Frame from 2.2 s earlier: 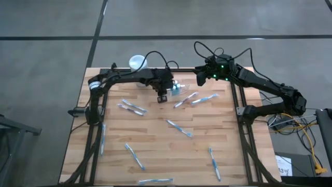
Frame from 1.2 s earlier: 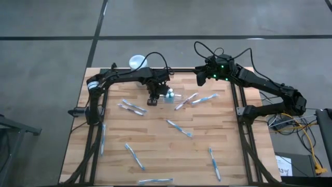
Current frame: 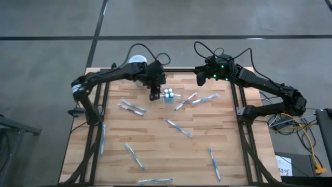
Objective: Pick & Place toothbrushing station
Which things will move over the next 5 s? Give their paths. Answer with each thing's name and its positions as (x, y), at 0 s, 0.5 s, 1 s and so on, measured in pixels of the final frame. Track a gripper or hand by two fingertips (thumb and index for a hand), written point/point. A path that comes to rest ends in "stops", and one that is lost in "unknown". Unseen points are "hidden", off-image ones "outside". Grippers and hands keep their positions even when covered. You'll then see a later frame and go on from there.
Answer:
robot's left gripper: (160, 87)/(160, 92) (166, 83)/(168, 89) (161, 89)/(163, 96) (145, 91)/(150, 95) (138, 98)/(144, 97) (124, 106)/(130, 104) (126, 109)/(131, 105) (126, 113)/(130, 107) (120, 109)/(123, 103) (121, 110)/(124, 105) (123, 109)/(124, 107)

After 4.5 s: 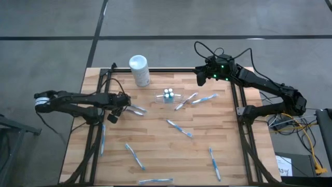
purple wrapped toothbrush: (131, 110) (130, 110) (130, 111) (132, 106) (133, 95) (142, 85) (150, 78) (153, 80) (156, 83) (156, 86) (154, 89)
robot's left gripper: (121, 110)/(124, 105) (123, 109)/(124, 107) (125, 106)/(125, 106) (125, 99)/(125, 99) (130, 79)/(130, 79) (144, 74)/(144, 74) (153, 74)/(153, 74) (158, 76)/(158, 76) (158, 80)/(158, 80) (155, 84)/(155, 84) (154, 86)/(154, 86)

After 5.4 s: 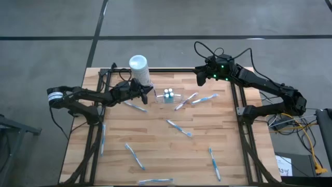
robot's left gripper: (153, 87)/(153, 87) (153, 87)/(153, 87) (151, 85)/(153, 88) (150, 84)/(152, 86) (148, 92)/(150, 94) (149, 92)/(151, 95) (154, 93)/(156, 96) (164, 95)/(167, 98) (170, 101)/(172, 104) (175, 103)/(177, 106) (175, 104)/(177, 107)

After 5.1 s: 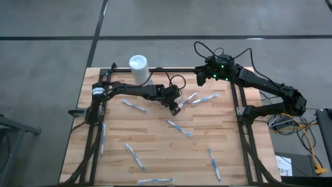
robot's left gripper: (175, 105)/(177, 108) (175, 101)/(177, 104) (171, 100)/(174, 102) (172, 105)/(176, 107) (176, 106)/(182, 108) (176, 106)/(182, 108) (176, 106)/(182, 108) (175, 109)/(181, 111) (176, 109)/(181, 111) (177, 111)/(178, 111) (175, 113)/(175, 113)

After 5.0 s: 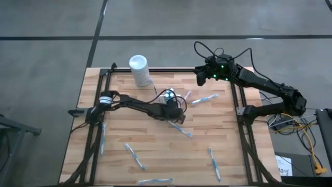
pink wrapped toothbrush: (183, 102) (174, 106) (167, 110) (161, 113) (156, 117) stops
robot's left gripper: (175, 113)/(175, 113) (164, 117)/(164, 117) (150, 117)/(150, 117) (146, 119)/(146, 119) (142, 123)/(142, 123) (142, 123)/(142, 124) (150, 117)/(152, 120) (157, 106)/(161, 111) (161, 109)/(164, 115) (164, 108)/(167, 114) (164, 110)/(167, 116)

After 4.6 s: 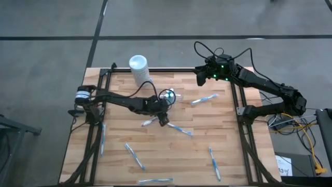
pink wrapped toothbrush: (156, 119) (156, 119) (156, 119) (155, 114) (155, 110) (160, 101) (165, 93) (164, 87) (161, 86) (162, 87) (162, 88)
hand on the left: outside outside outside outside outside outside (56, 1)/(58, 3) (64, 5)/(66, 8) (81, 10)/(82, 13) (86, 5)/(88, 8) outside
hand on the right: outside outside outside outside (159, 7)/(161, 10) (130, 9)/(133, 13) (102, 12)/(105, 16) (114, 19)/(118, 22) (140, 17)/(143, 19) (136, 6)/(140, 8) outside
robot's left gripper: (164, 108)/(167, 114) (164, 110)/(167, 116) (164, 111)/(166, 114) (166, 111)/(166, 111) (167, 101)/(167, 101) (172, 90)/(172, 90) (174, 85)/(174, 85) (168, 82)/(168, 82) (163, 79)/(163, 79) (166, 80)/(166, 80) (165, 83)/(165, 83)

